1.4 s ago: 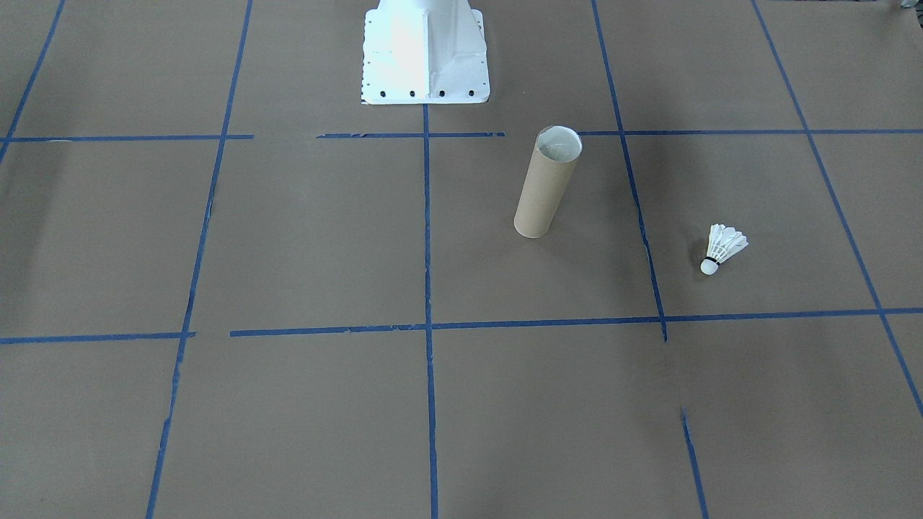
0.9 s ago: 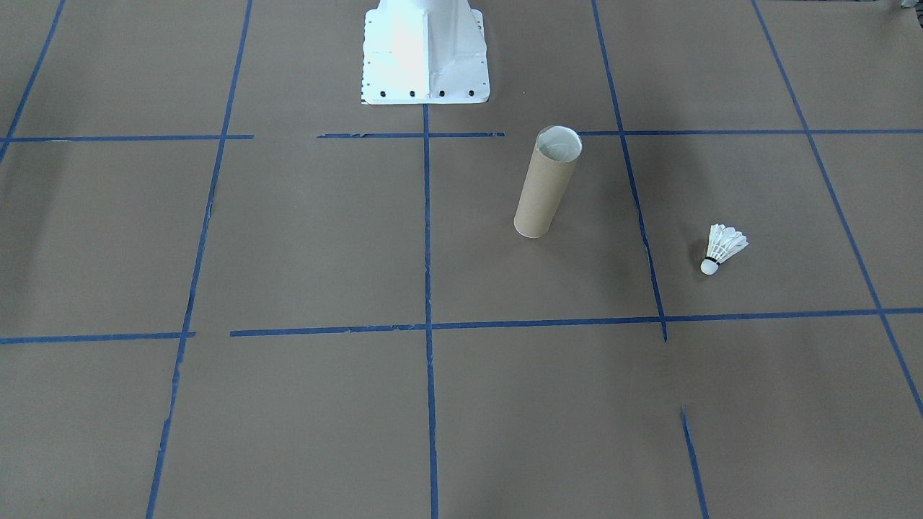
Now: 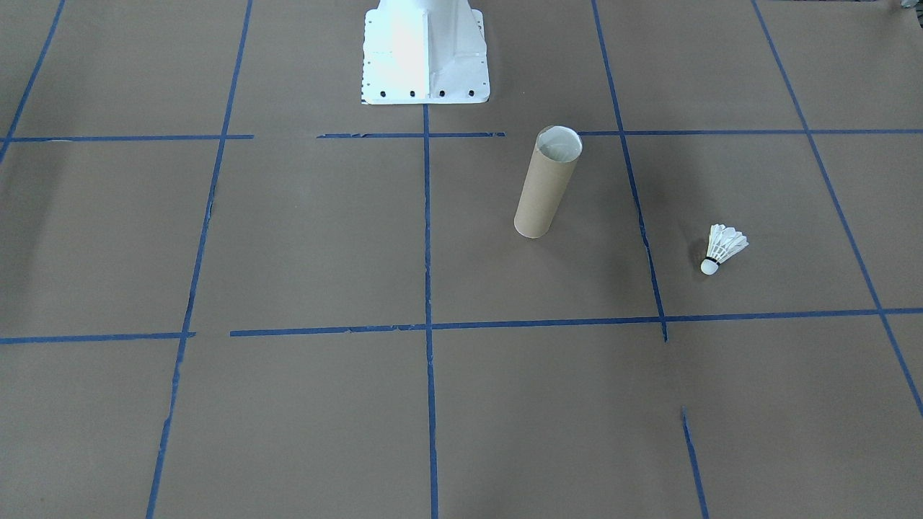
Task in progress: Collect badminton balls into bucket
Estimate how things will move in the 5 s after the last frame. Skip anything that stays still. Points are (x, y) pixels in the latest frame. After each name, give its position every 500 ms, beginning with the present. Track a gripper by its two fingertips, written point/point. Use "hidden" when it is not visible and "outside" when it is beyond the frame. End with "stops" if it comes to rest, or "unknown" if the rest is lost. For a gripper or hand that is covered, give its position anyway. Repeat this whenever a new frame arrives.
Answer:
white feather shuttlecock: (723, 247) (723, 247) (723, 247) (723, 247) (723, 247) (720, 245) (718, 244) (704, 226) (716, 223) (723, 213) (679, 154)
black robot gripper: outside outside outside (772, 235)/(778, 241) (737, 235)/(743, 242) (728, 234)/(733, 240) (720, 234)/(724, 238) (704, 218)/(709, 223) (711, 212)/(716, 216) (713, 199)/(719, 204) (665, 141)/(671, 146)

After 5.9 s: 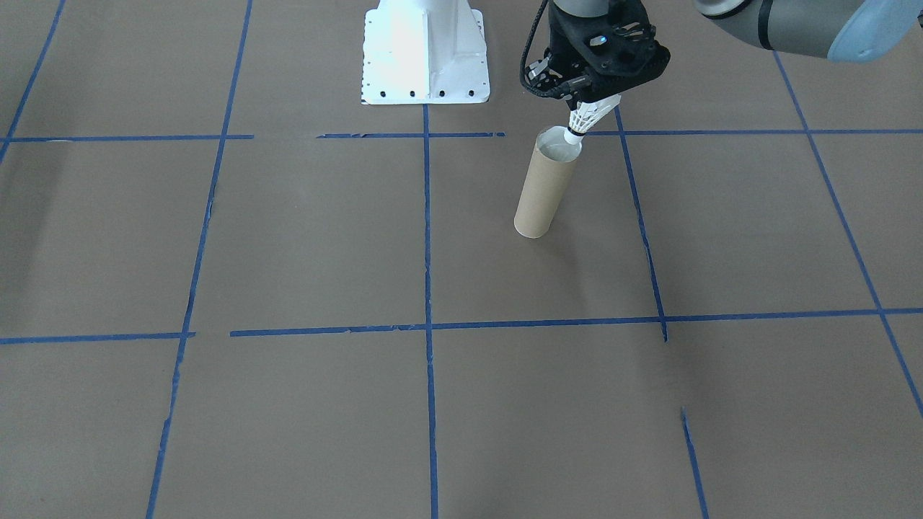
white feather shuttlecock: (590, 117) (577, 129) (564, 141) (557, 148) stops
black robot gripper: (571, 104)/(577, 108) (558, 108)/(568, 108) (544, 112)/(560, 108) (589, 126)/(605, 122) (712, 154)/(722, 154) (816, 179)/(822, 182) outside outside outside outside outside

